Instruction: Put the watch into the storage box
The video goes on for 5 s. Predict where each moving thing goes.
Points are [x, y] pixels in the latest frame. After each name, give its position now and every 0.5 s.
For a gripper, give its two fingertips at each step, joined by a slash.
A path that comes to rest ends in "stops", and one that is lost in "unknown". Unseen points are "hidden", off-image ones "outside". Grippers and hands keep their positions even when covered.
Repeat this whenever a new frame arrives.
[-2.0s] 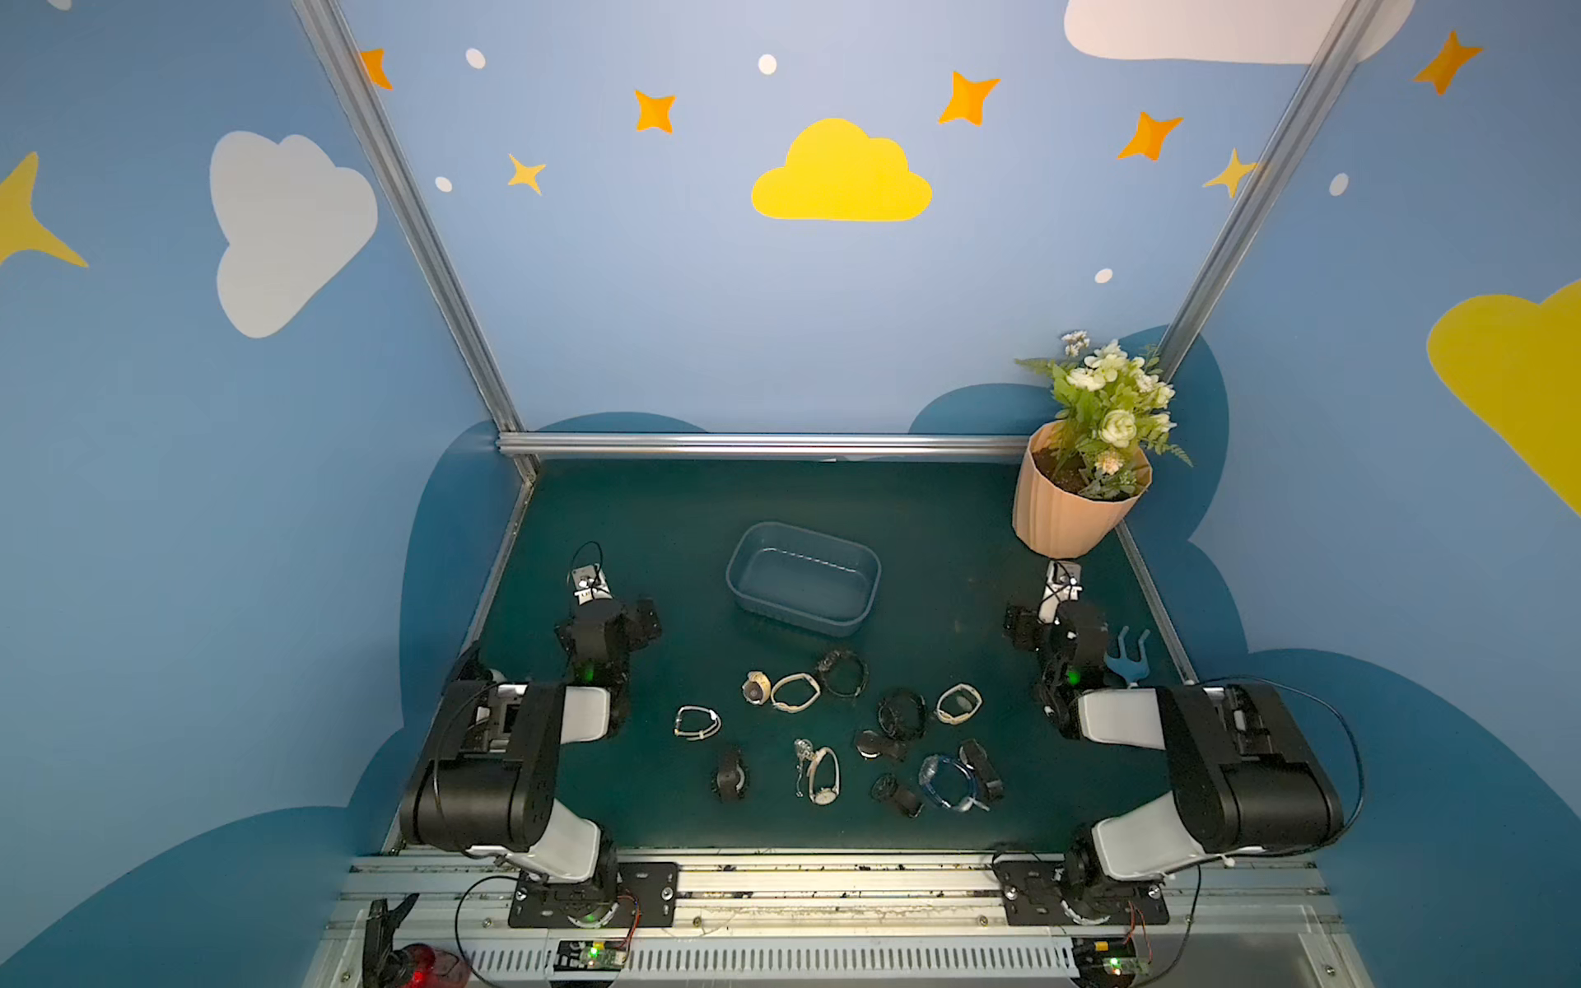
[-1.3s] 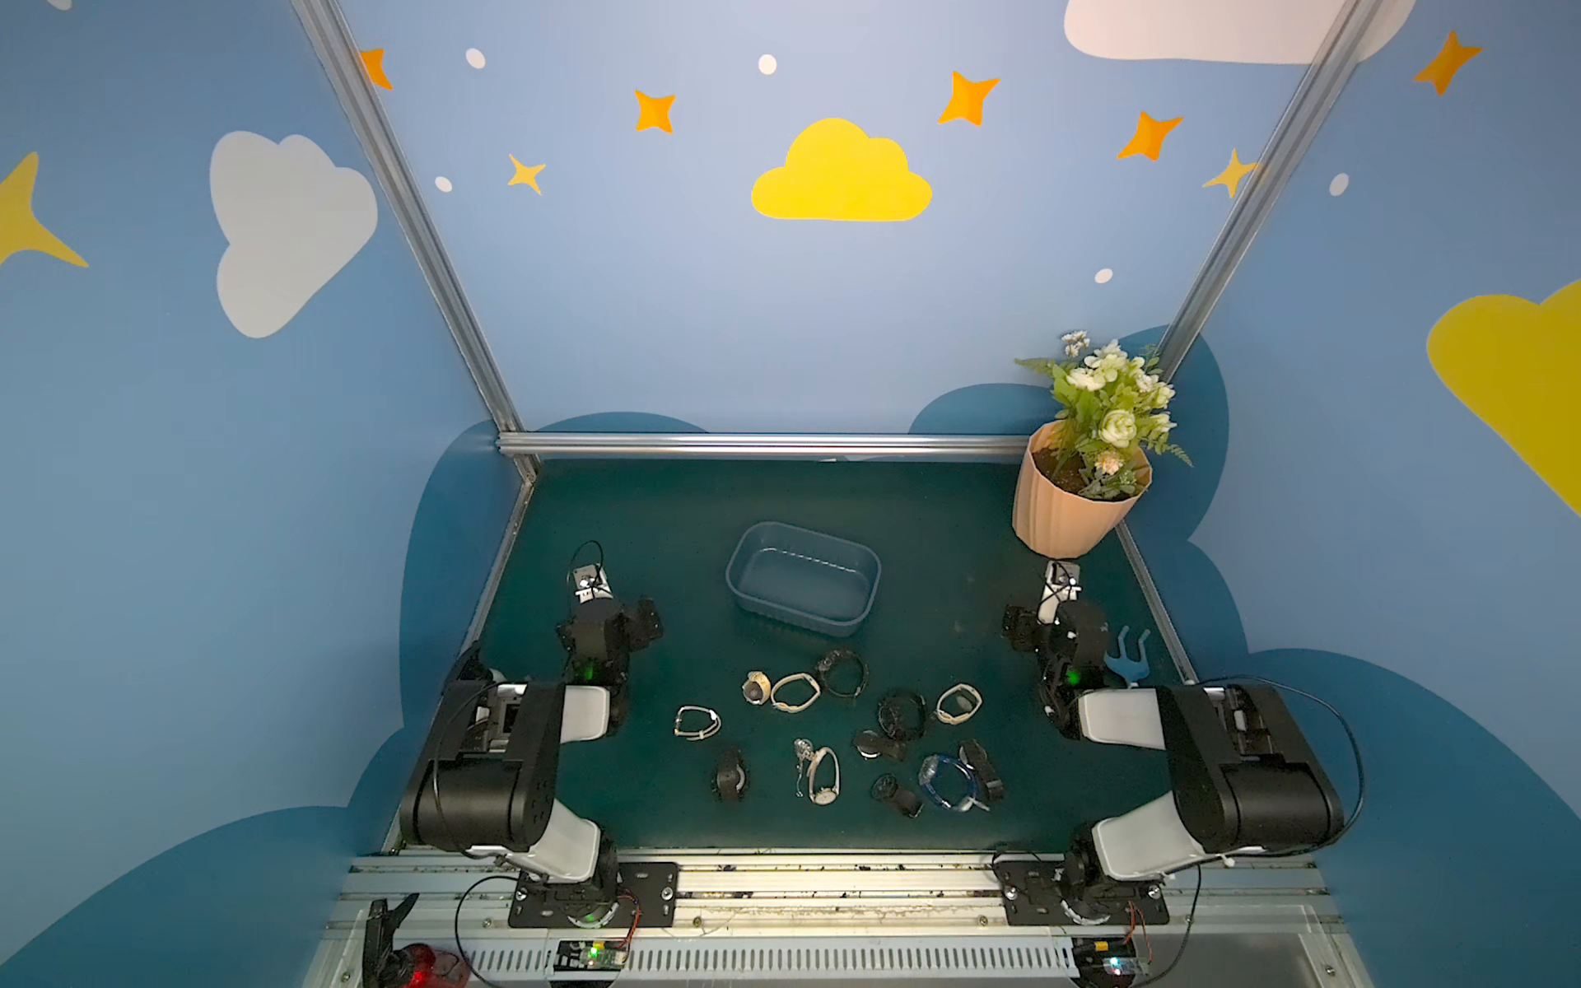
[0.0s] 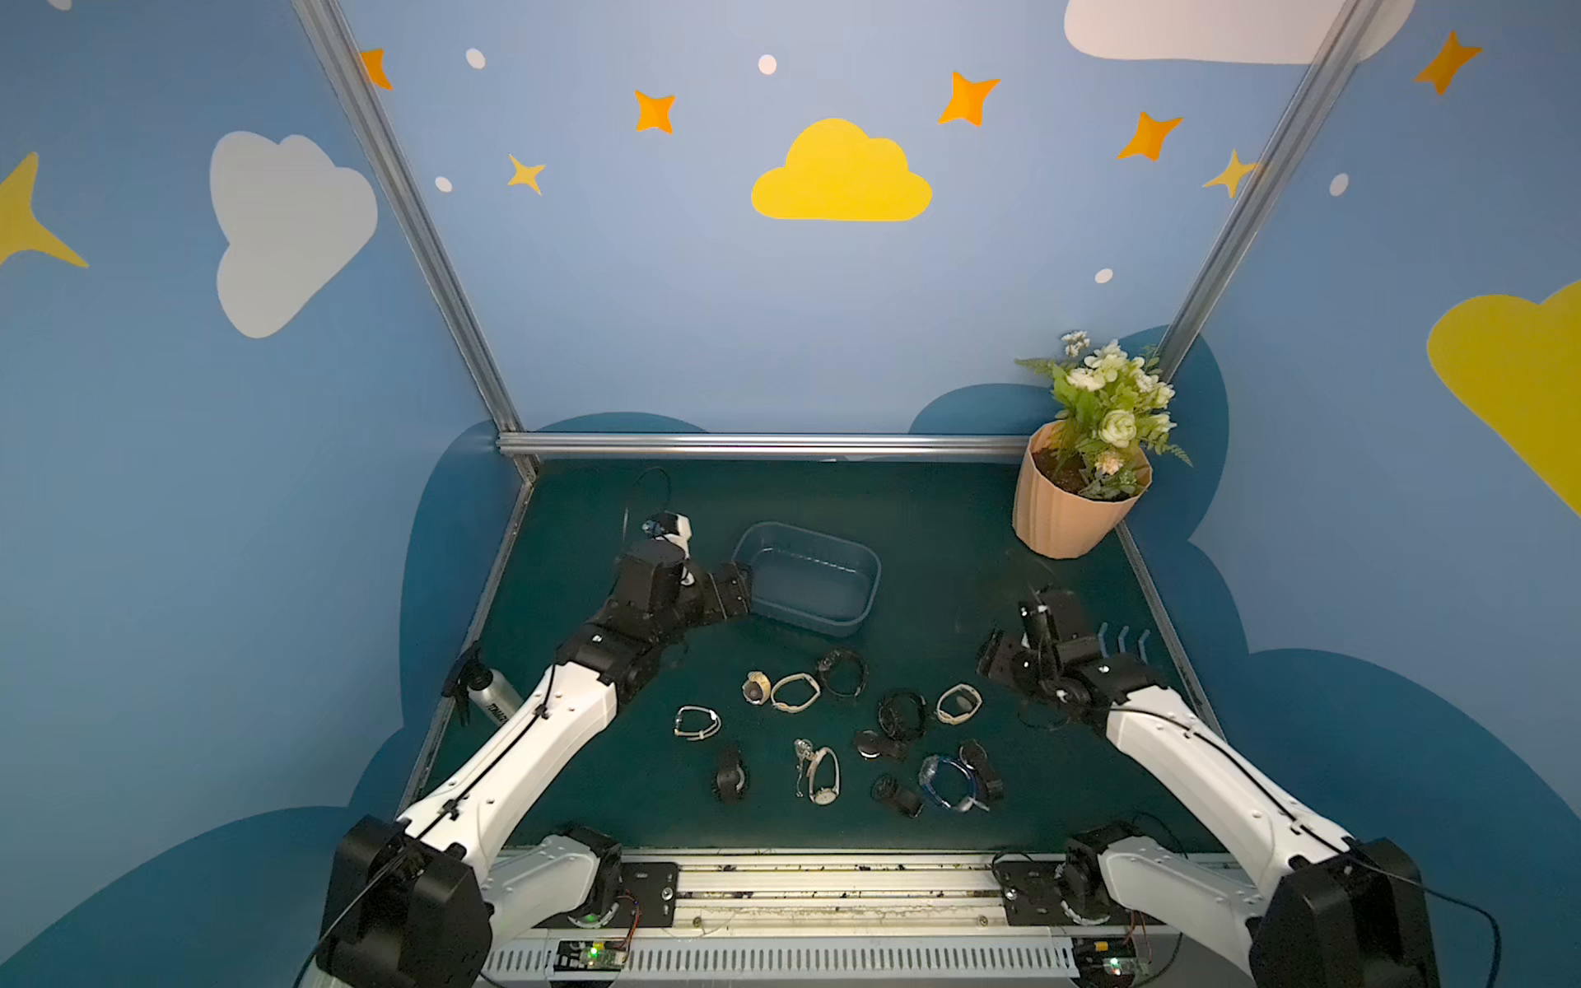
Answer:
beige-strap watch: [958, 704] [958, 704] [955, 704] [955, 704] [956, 702] [927, 660] [855, 563] [838, 573] stops
left gripper: [746, 573]/[748, 610] [818, 615]/[813, 655] [826, 631]/[818, 670] [832, 639]/[821, 679] [835, 642]/[823, 682] [826, 638]/[816, 679] [805, 627]/[798, 672] [805, 627]/[798, 672] [802, 625]/[795, 669] [799, 624]/[792, 669] [790, 630]/[785, 677]
right gripper: [993, 632]/[978, 669] [973, 694]/[966, 731] [970, 694]/[962, 726] [967, 698]/[961, 721] [966, 693]/[962, 710] [937, 644]/[935, 661] [865, 543]/[865, 561] [842, 552]/[846, 567] [831, 560]/[840, 576] [836, 539]/[842, 573] [881, 555]/[881, 595]

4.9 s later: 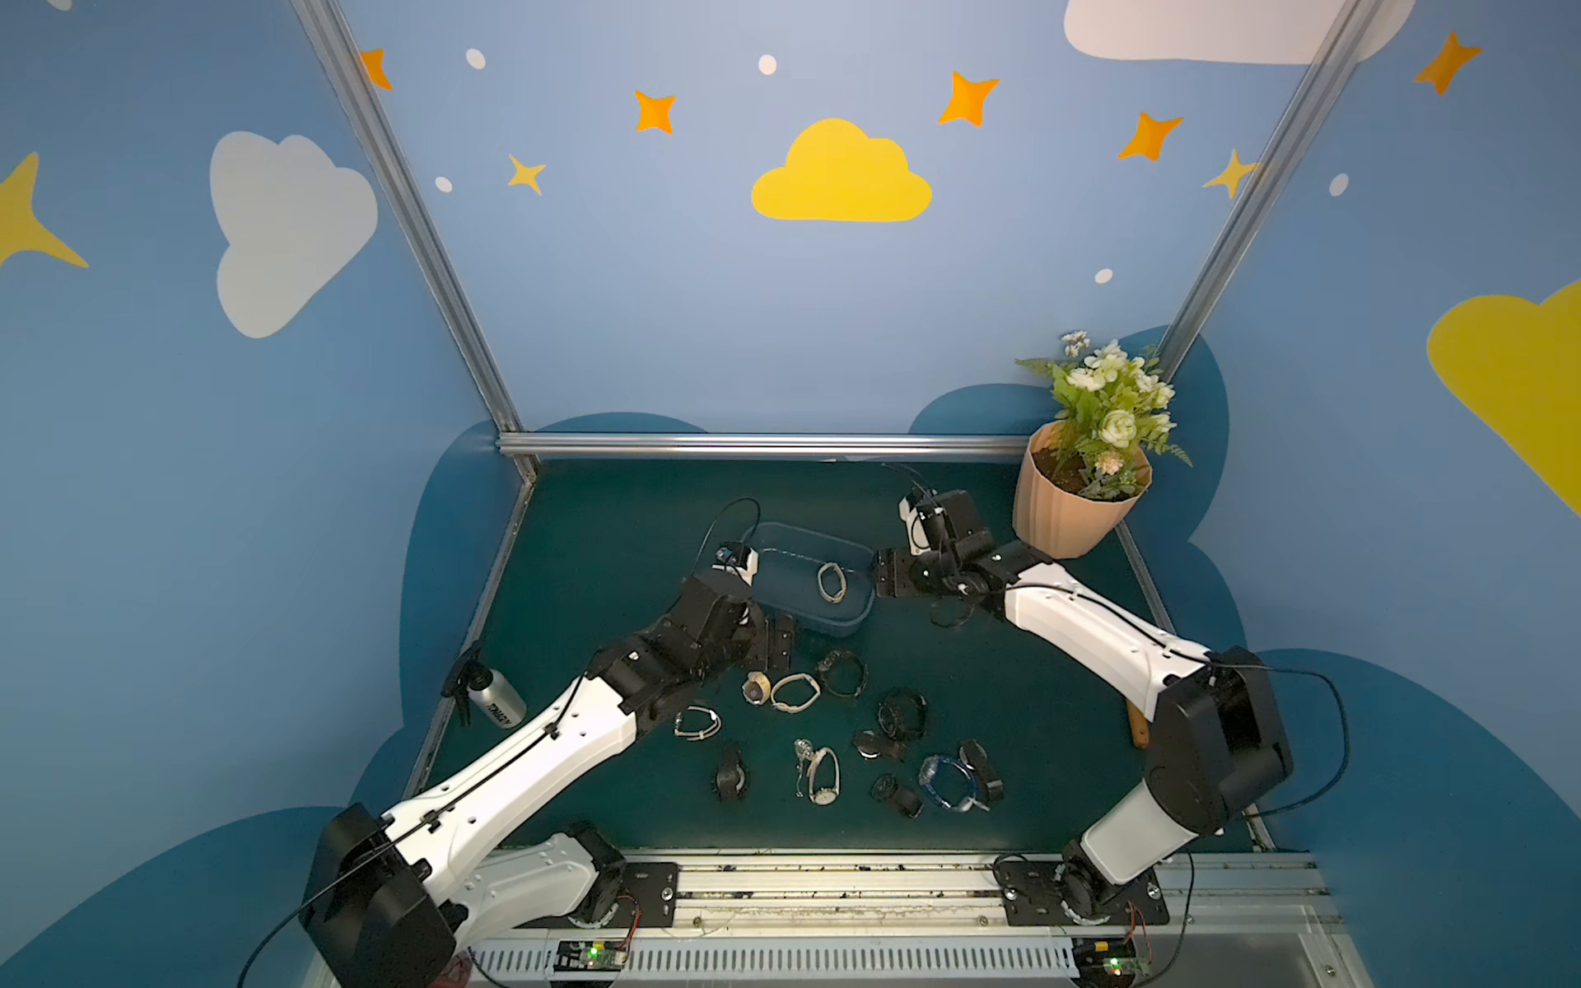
rose gold watch: [756, 687] [756, 687] [756, 687] [756, 687] [755, 683] [752, 672] [765, 607] [822, 582] hidden hidden hidden
left gripper: [795, 622]/[788, 669] [773, 655]/[775, 699] [772, 659]/[771, 699] [770, 664]/[767, 698] [766, 670]/[762, 693] [762, 666]/[759, 684] [771, 604]/[768, 622] [829, 574]/[824, 593] [862, 580]/[850, 598] [869, 583]/[854, 600] [876, 577]/[861, 602]
right gripper: [882, 553]/[882, 593] [876, 562]/[876, 601] [870, 566]/[874, 607] [867, 588]/[871, 629] [846, 630]/[854, 669] [829, 642]/[841, 681] [833, 625]/[845, 663] [872, 598]/[881, 637] [887, 600]/[894, 640] stops

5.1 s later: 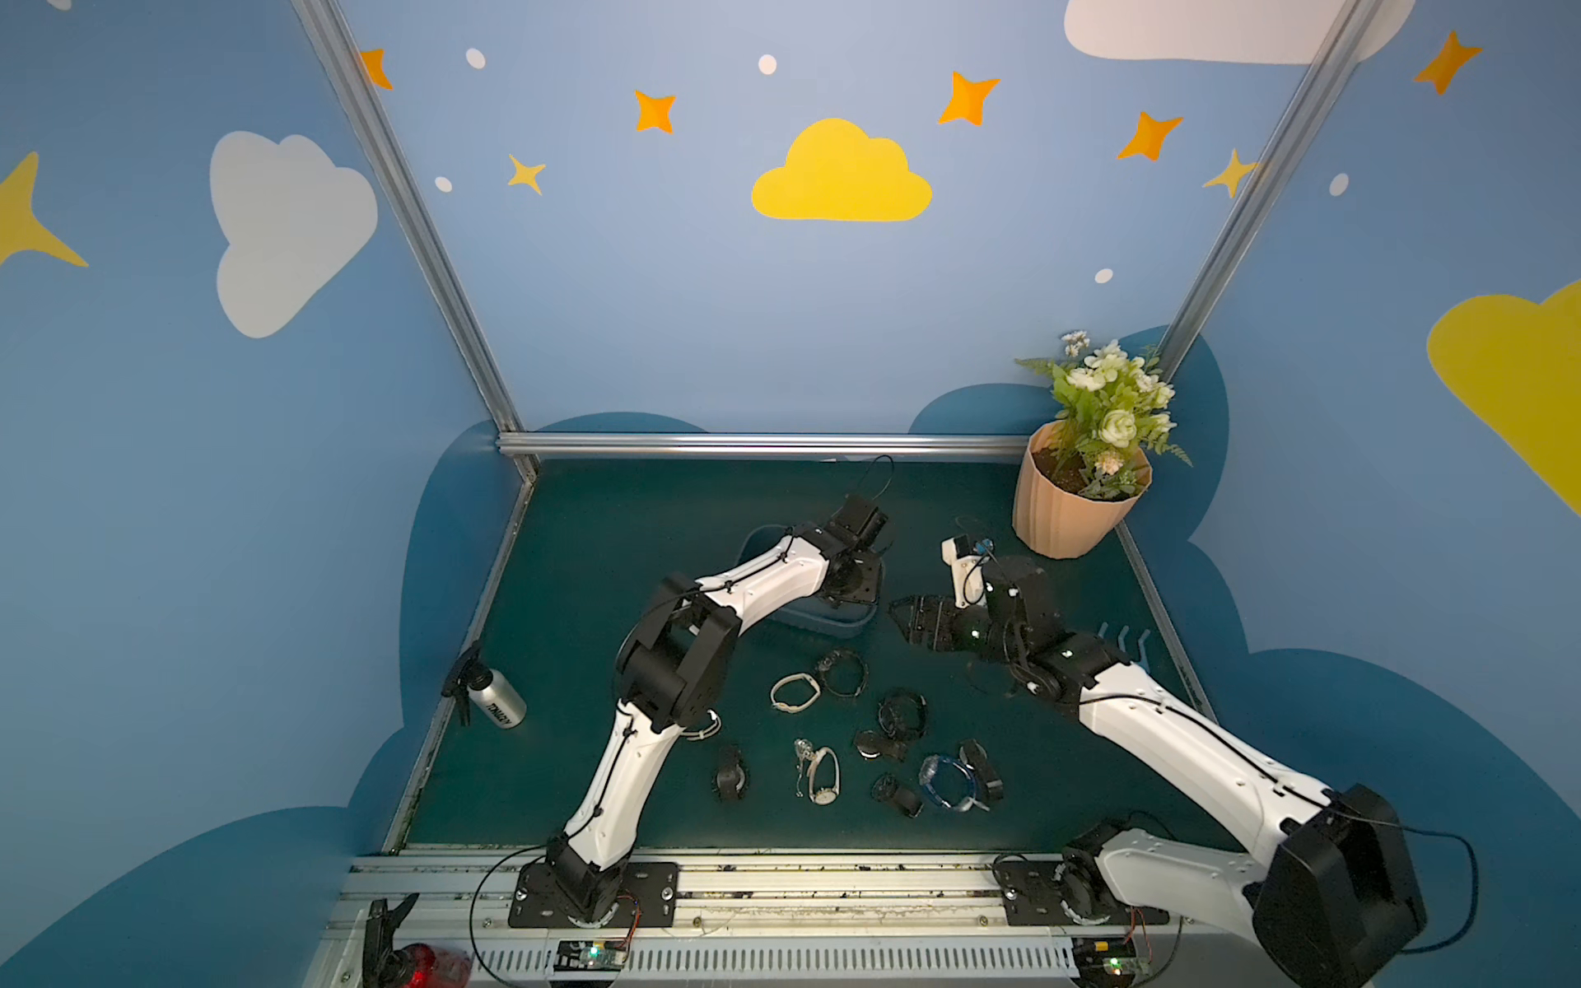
slim black watch: [840, 672] [840, 672] [840, 672] [840, 672] [840, 672] [840, 672] [840, 672] [842, 669] [851, 638] [846, 595] [845, 586]
left gripper: [877, 576]/[862, 603] [887, 538]/[882, 578] [801, 582]/[796, 624] [770, 620]/[770, 662] [773, 618]/[773, 660] [766, 635]/[768, 677] [765, 638]/[768, 680] stops
right gripper: [892, 600]/[899, 642] [904, 590]/[912, 632] [899, 595]/[905, 637] [874, 607]/[879, 649] [865, 635]/[868, 680] [859, 641]/[864, 685] [855, 649]/[857, 686] [855, 660]/[858, 682] [860, 633]/[865, 653] [857, 588]/[863, 607] [848, 574]/[855, 591]

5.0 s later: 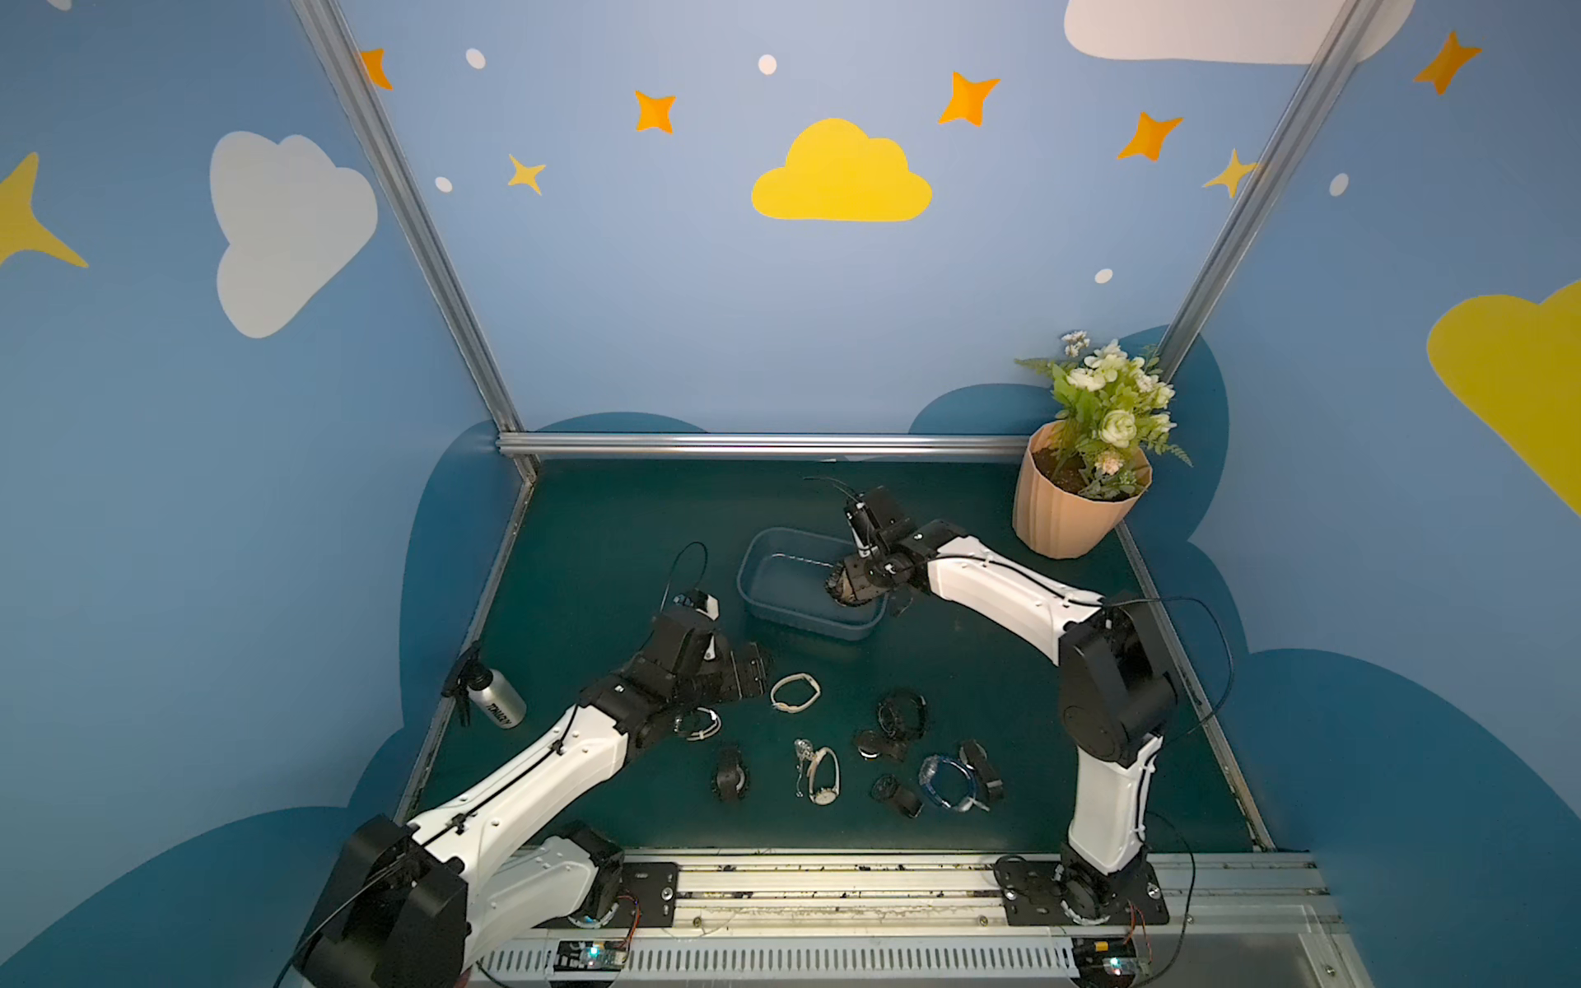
cream-strap watch: [795, 692] [795, 692] [795, 692] [795, 692] [795, 692] [795, 692] [795, 689] [792, 657] [788, 625] [782, 564] [785, 557]
left gripper: [763, 647]/[763, 692] [766, 652]/[766, 699] [768, 650]/[768, 697] [774, 652]/[777, 697] [788, 662]/[783, 701] [788, 673]/[782, 701] [788, 684]/[781, 699] [784, 656]/[778, 672] [781, 627]/[776, 645] [781, 561]/[774, 577] [790, 552]/[778, 567]
right gripper: [847, 573]/[855, 590] [842, 578]/[852, 595] [833, 568]/[847, 598] [865, 556]/[874, 598] [892, 588]/[894, 632] [869, 625]/[880, 666] [850, 645]/[867, 684] [849, 641]/[865, 680] [847, 637]/[862, 677] [853, 627]/[868, 669] [858, 624]/[873, 666]

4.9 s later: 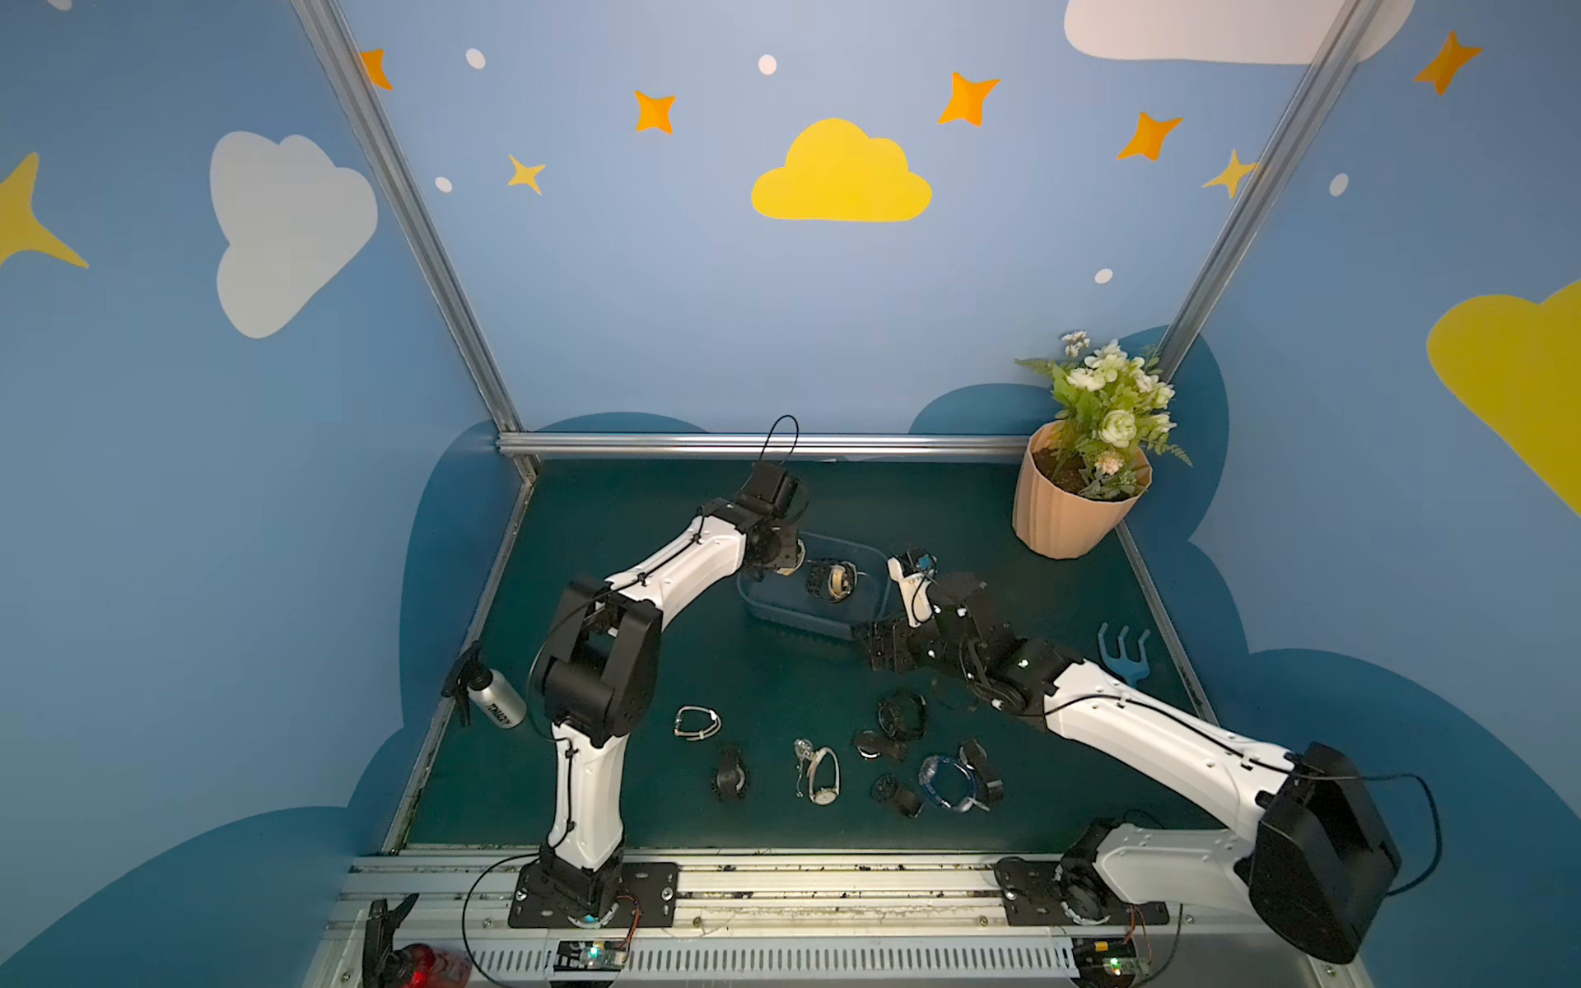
chunky black watch: [902, 714] [902, 714] [902, 714] [902, 714] [902, 714] [902, 714] [901, 714] [899, 712] [891, 671] [862, 598] [822, 567]
left gripper: [790, 551]/[778, 566] [790, 558]/[776, 571] [795, 565]/[766, 578] [793, 548]/[793, 585] [797, 585]/[792, 625] [801, 615]/[791, 657] [805, 618]/[795, 658] [801, 620]/[791, 661] [785, 625]/[781, 668] [766, 627]/[768, 672] [754, 639]/[758, 685]
right gripper: [857, 625]/[872, 667] [862, 622]/[874, 664] [871, 620]/[881, 662] [872, 610]/[884, 652] [887, 628]/[894, 671] [904, 649]/[907, 694] [925, 681]/[928, 723] [914, 696]/[918, 722] [905, 662]/[910, 682] [877, 590]/[882, 610] [832, 560]/[838, 578]

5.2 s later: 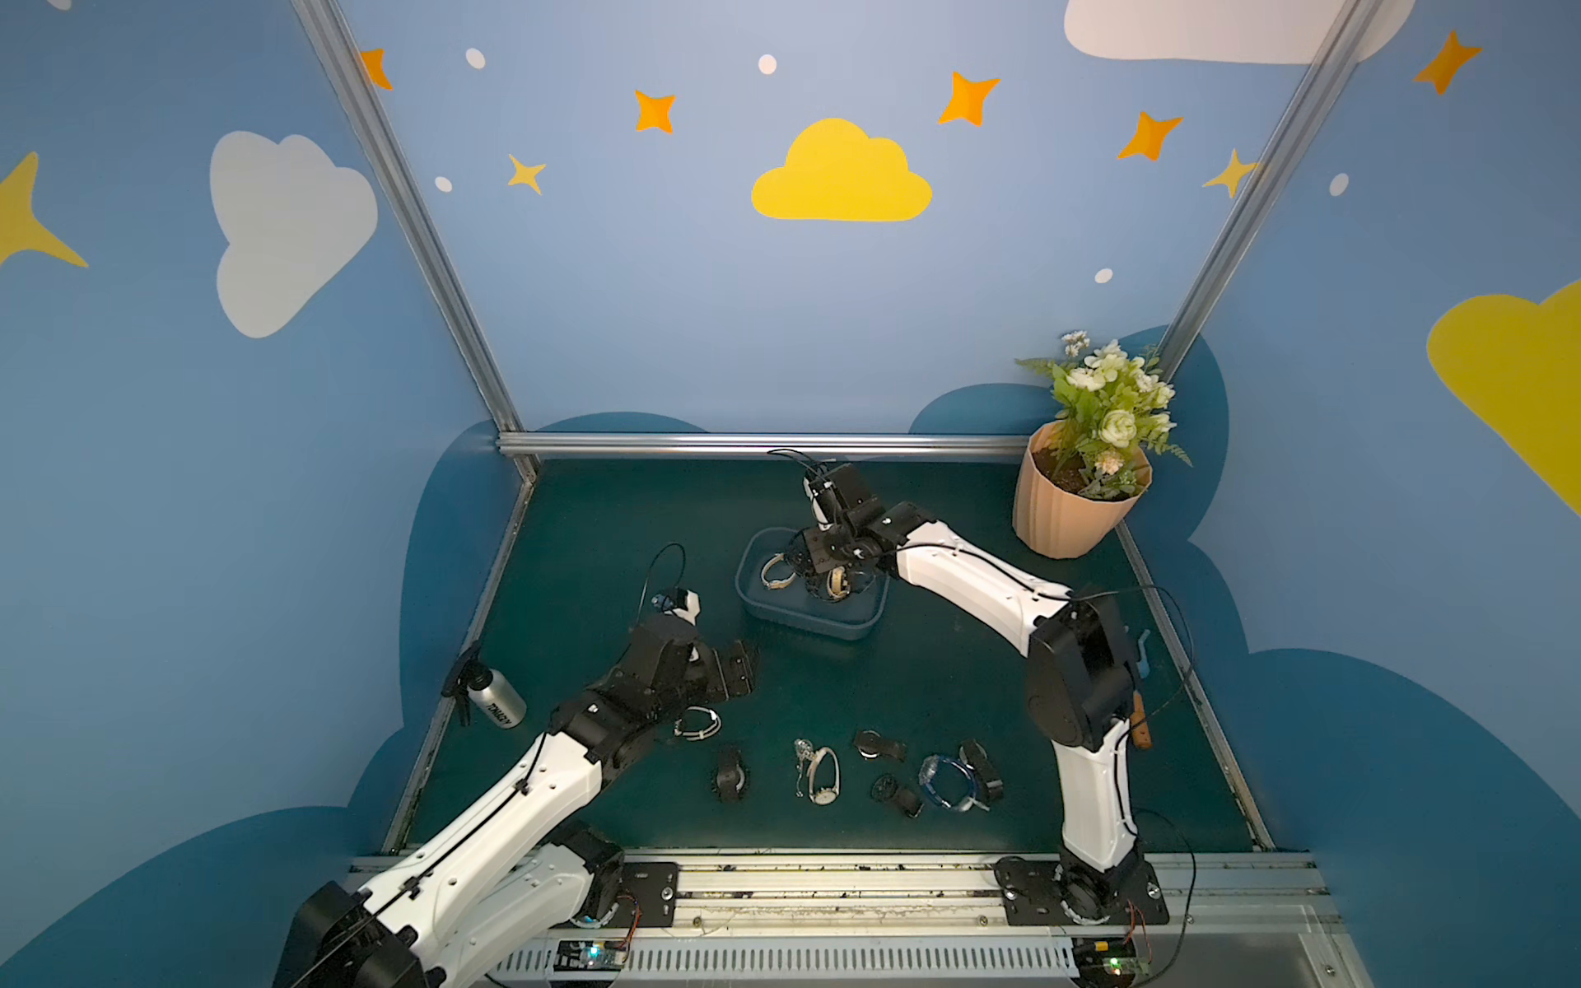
chunky black watch: [803, 553] [798, 569] [795, 584] stops
thin silver watch: [697, 724] [697, 724] [697, 724] [697, 724] [697, 724] [697, 724] [699, 723] [703, 718] [711, 694] [737, 638] [772, 576]
left gripper: [748, 645]/[754, 692] [745, 646]/[749, 692] [744, 647]/[747, 692] [745, 647]/[748, 693] [741, 669]/[733, 709] [735, 693]/[716, 727] [732, 706]/[711, 733] [735, 704]/[720, 723] [740, 682]/[729, 698] [760, 629]/[750, 646] [790, 568]/[778, 586]
right gripper: [810, 546]/[818, 563] [809, 536]/[821, 564] [813, 525]/[828, 562] [832, 569]/[849, 611] [835, 602]/[853, 643] [832, 622]/[851, 660] [828, 632]/[849, 669] [825, 632]/[847, 669] [829, 631]/[850, 669] [841, 628]/[859, 669] [855, 624]/[869, 667]

